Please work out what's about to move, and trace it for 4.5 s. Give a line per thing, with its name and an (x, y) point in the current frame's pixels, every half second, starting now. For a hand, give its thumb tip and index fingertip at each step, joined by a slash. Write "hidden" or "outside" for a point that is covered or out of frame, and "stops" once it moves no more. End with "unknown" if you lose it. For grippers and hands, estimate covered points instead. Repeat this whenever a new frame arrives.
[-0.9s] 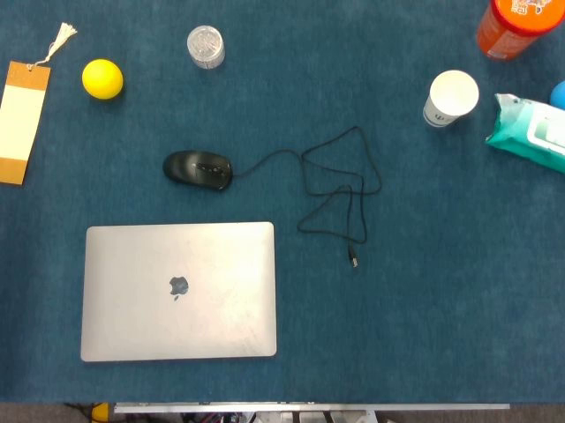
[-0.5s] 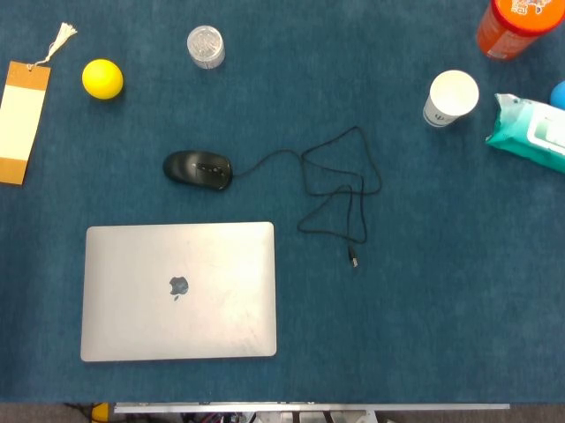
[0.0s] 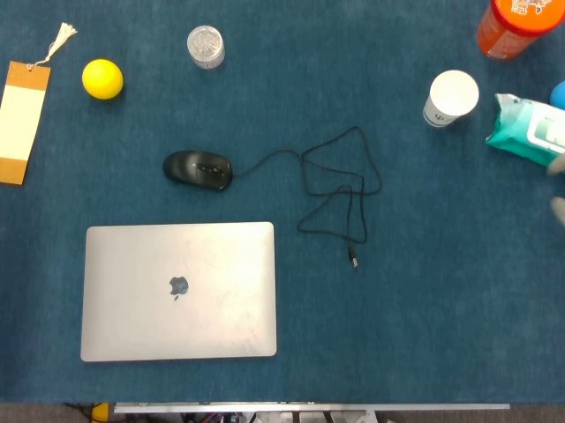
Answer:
black USB mouse cable: (334, 187) (334, 187) (334, 187) (334, 186) (335, 185) (335, 186) (335, 186) (335, 186) (340, 182) (338, 168)
five-fingered robot hand: (553, 202)/(549, 171) (434, 226)/(427, 202) (362, 248)/(354, 233) (350, 259)/(340, 250) (353, 258)/(342, 251) (358, 258)/(349, 249) (359, 259)/(351, 250) (354, 257)/(345, 252) (352, 255)/(346, 250) (345, 206)/(340, 201)

